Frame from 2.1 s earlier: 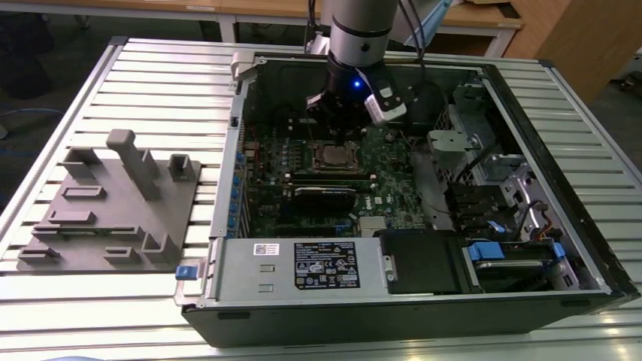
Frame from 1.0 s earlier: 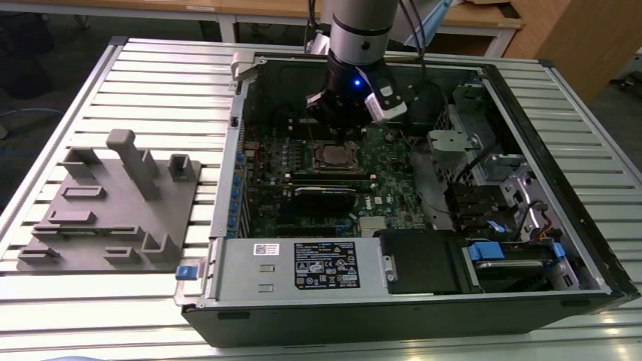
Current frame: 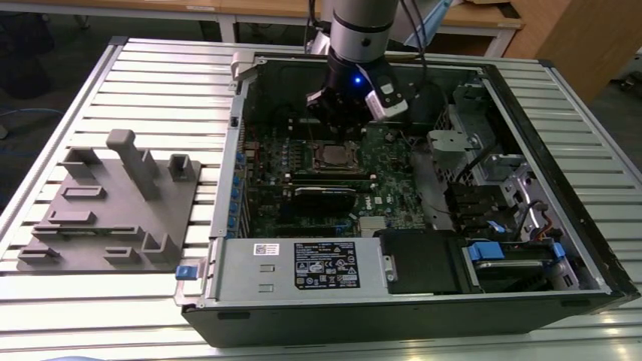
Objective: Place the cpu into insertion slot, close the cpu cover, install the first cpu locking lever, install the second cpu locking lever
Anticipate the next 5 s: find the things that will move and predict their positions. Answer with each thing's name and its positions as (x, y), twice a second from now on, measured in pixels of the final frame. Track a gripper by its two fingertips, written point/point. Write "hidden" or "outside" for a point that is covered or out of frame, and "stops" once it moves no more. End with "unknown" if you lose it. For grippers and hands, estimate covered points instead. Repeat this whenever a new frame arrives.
gripper: (339, 142)/(339, 142) (339, 141)/(339, 141) (339, 140)/(339, 140) (339, 140)/(339, 140) (339, 139)/(339, 139) (339, 139)/(339, 139) (340, 138)/(339, 138) (340, 137)/(340, 137) (337, 137)/(337, 137) (328, 137)/(328, 137) (323, 137)/(323, 137)

